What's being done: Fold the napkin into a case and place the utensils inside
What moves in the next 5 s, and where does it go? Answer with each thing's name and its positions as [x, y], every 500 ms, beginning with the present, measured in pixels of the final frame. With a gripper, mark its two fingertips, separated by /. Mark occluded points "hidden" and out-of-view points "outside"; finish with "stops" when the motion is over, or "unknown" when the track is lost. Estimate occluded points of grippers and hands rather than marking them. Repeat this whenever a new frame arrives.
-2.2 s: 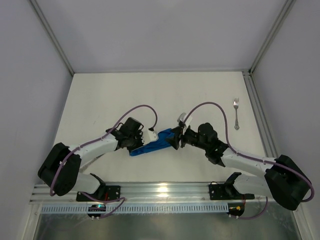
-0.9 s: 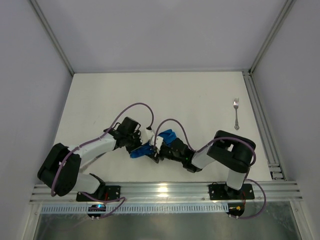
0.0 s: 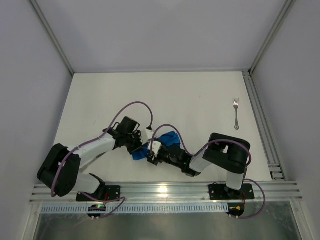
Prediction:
blue cloth napkin: [157, 146] [157, 146] [157, 146] [158, 148] [158, 148] [158, 147] [157, 146] [158, 144] [159, 142] [161, 141] [162, 140]
robot's left gripper: [140, 150]/[141, 150] [140, 150]/[141, 150] [140, 148]/[142, 152] [141, 145]/[143, 152] [143, 147]/[144, 147] [139, 138]/[142, 148] [142, 138]/[141, 148] [143, 139]/[142, 146] [145, 133]/[145, 142] [147, 137]/[147, 137] [149, 133]/[149, 134]
robot's right gripper: [145, 155]/[149, 144] [145, 154]/[149, 145] [147, 151]/[148, 148] [147, 151]/[148, 150] [148, 151]/[148, 151] [149, 149]/[149, 149] [149, 149]/[149, 149] [149, 146]/[149, 146] [150, 144]/[150, 144] [150, 146]/[153, 141] [150, 142]/[155, 135]

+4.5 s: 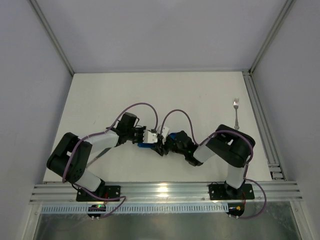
robot's left gripper: [147, 136]/[147, 137] [149, 133]/[149, 134] [148, 134]/[148, 134] [148, 130]/[148, 130] [147, 132]/[147, 132] [145, 133]/[145, 133] [146, 132]/[146, 133] [145, 132]/[145, 132] [146, 129]/[145, 135] [143, 131]/[142, 135] [143, 130]/[142, 133]
robot's right gripper: [150, 147]/[153, 141] [150, 142]/[155, 134] [148, 137]/[153, 133] [151, 143]/[156, 138] [149, 141]/[155, 136] [154, 143]/[156, 141] [151, 129]/[151, 129] [149, 136]/[149, 136] stops

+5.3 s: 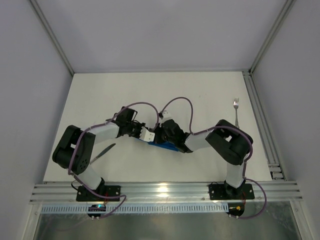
blue cloth napkin: [160, 140] [159, 141] [159, 142] [159, 143] [160, 143] [160, 143] [164, 147] [169, 149] [170, 149] [168, 148] [166, 148]
robot's left gripper: [144, 131]/[144, 131] [143, 131]/[143, 132] [140, 122]/[140, 129] [141, 131]/[140, 133] [142, 135]/[141, 137] [144, 133]/[144, 138] [148, 133]/[148, 135] [158, 132]/[158, 134] [146, 133]/[146, 134] [145, 131]/[145, 133] [151, 129]/[154, 133]
robot's right gripper: [150, 137]/[150, 137] [147, 137]/[147, 137] [147, 137]/[147, 137] [147, 137]/[147, 137] [147, 137]/[147, 137] [148, 138]/[148, 138] [152, 140]/[153, 140] [163, 144]/[167, 142] [162, 139]/[166, 138] [163, 142]/[164, 142] [161, 142]/[161, 142]

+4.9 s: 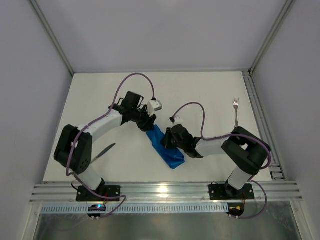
blue cloth napkin: [166, 148] [166, 148] [165, 149] [164, 149] [161, 150] [159, 151] stops
robot's left gripper: [151, 125]/[154, 130] [152, 135]/[156, 139] [157, 135]/[160, 137] [159, 137]/[159, 137] [157, 135]/[157, 135] [157, 137]/[157, 137] [158, 137]/[158, 137] [158, 137]/[158, 138] [157, 136]/[158, 137] [159, 130]/[162, 132] [161, 132]/[161, 132]
robot's right gripper: [161, 142]/[161, 142] [161, 141]/[161, 141] [161, 142]/[161, 142] [161, 142]/[162, 142] [166, 130]/[172, 129] [160, 133]/[165, 132] [160, 137]/[163, 136] [160, 138]/[163, 137] stops

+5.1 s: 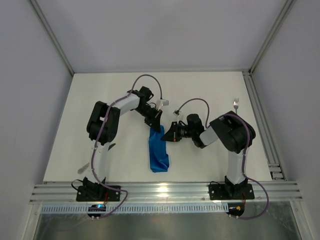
blue cloth napkin: [158, 149] [154, 151] [151, 153] stops
robot's left gripper: [160, 132]/[160, 132] [156, 134]/[156, 134] [154, 136]/[155, 136] [152, 135]/[153, 136] [147, 133]/[151, 136] [144, 128]/[149, 132] [138, 132]/[140, 134] [140, 145]/[144, 149] [140, 147]/[141, 149] stops
robot's right gripper: [161, 139]/[162, 139] [163, 136]/[167, 134] [154, 160]/[158, 157] [149, 163]/[152, 161] [149, 161]/[152, 160] [149, 160]/[152, 159] [148, 159]/[151, 157] [148, 159]/[151, 157] [147, 151]/[152, 148] [161, 147]/[167, 146] [153, 142]/[157, 143]

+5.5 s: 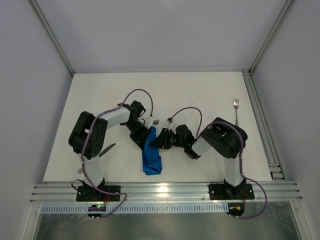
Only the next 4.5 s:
robot's left gripper: [143, 148]/[144, 149] [145, 143]/[147, 145] [149, 147]/[147, 157] [157, 154]/[155, 164] [153, 165]/[152, 166] [151, 164]/[151, 165] [151, 164]/[151, 165] [152, 164]/[151, 165] [150, 163]/[150, 164] [150, 159]/[149, 166]
robot's right gripper: [150, 144]/[152, 144] [155, 144]/[155, 144] [156, 143]/[156, 143] [156, 141]/[156, 141] [156, 141]/[156, 141] [159, 132]/[167, 132] [161, 157]/[168, 157] [154, 156]/[159, 157] [153, 158]/[156, 159] [155, 159]/[155, 159]

